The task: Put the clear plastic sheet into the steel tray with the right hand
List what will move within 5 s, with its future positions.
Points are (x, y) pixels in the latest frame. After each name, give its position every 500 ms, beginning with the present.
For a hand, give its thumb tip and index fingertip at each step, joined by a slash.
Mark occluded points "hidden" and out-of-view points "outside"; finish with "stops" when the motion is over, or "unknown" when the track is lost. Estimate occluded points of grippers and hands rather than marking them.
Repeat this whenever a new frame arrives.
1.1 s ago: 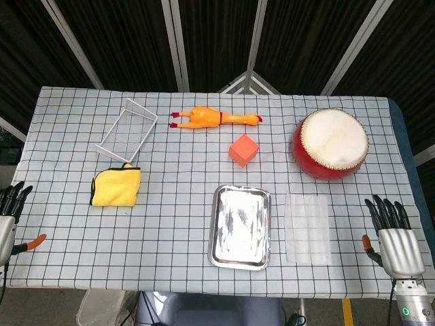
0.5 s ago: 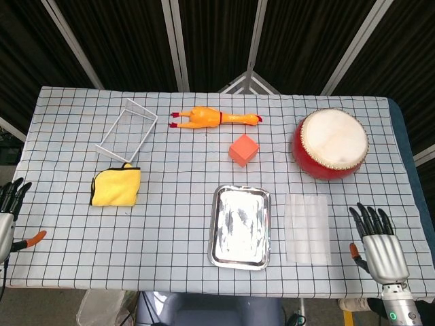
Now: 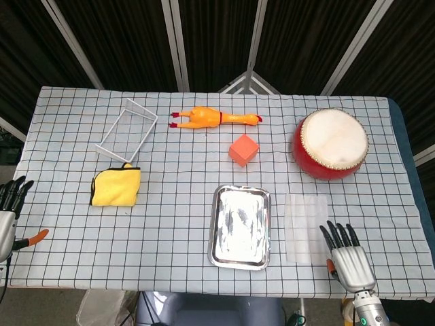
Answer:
clear plastic sheet: (307, 229) (307, 229) (307, 229) (307, 229) (307, 229) (307, 229) (306, 227) (304, 222) (300, 217) (297, 216) (274, 214)
right robot hand: (329, 261)/(322, 227) (331, 261)/(323, 227) (333, 266)/(324, 231) (331, 267)/(322, 233) (330, 266)/(321, 232) (330, 266)/(321, 231) (329, 263)/(320, 228) (325, 256)/(319, 231) (317, 248)/(315, 239) (308, 240)/(307, 234) (282, 228)/(281, 223)

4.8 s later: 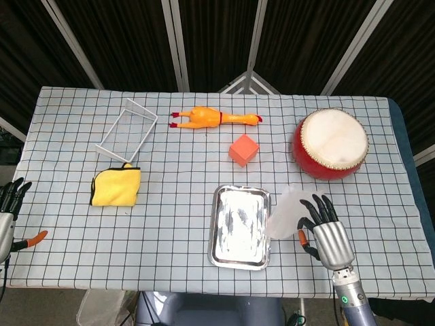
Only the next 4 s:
clear plastic sheet: (294, 214) (245, 215) (248, 220) (247, 226) (238, 233) (237, 227) stops
right robot hand: (300, 232)/(300, 228) (255, 221)/(253, 217) (261, 236)/(260, 231) (260, 247)/(259, 243) (247, 255)/(245, 251) (247, 250)/(245, 246) (257, 252)/(255, 248) (257, 259)/(249, 243) (277, 251)/(267, 230)

